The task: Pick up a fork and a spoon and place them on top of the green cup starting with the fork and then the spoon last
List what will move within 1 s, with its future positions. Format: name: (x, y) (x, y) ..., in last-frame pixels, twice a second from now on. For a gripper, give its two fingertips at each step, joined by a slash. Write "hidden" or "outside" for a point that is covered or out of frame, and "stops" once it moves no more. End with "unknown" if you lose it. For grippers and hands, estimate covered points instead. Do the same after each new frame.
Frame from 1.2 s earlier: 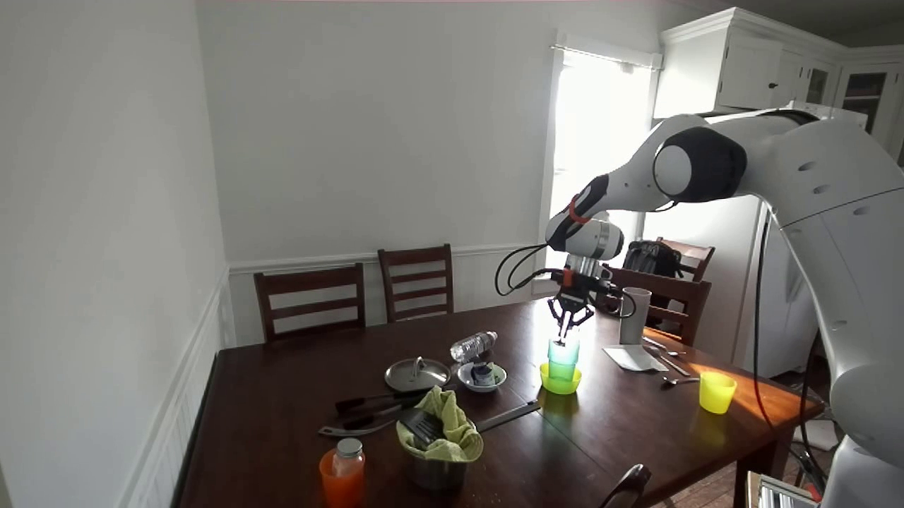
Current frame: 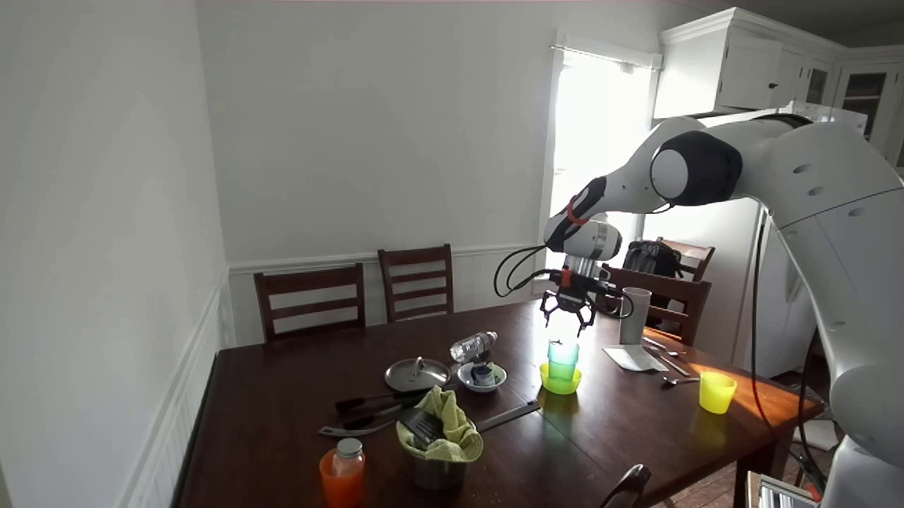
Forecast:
gripper: (577, 337)/(549, 329) (576, 334)/(546, 324) (584, 310)/(552, 303)

